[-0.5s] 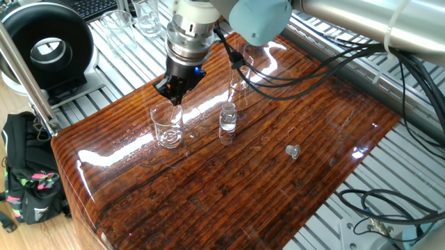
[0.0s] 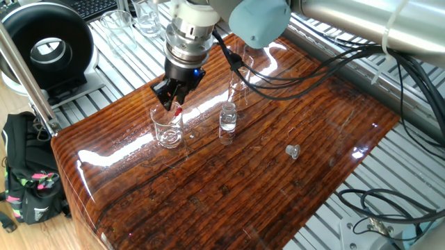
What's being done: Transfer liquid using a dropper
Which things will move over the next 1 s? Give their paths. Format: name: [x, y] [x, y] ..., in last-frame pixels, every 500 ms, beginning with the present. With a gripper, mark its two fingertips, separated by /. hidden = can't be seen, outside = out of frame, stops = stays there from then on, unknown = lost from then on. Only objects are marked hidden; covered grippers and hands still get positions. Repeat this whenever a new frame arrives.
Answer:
gripper: [163, 109]/[183, 99] [162, 109]/[184, 99] [166, 98]/[176, 94]

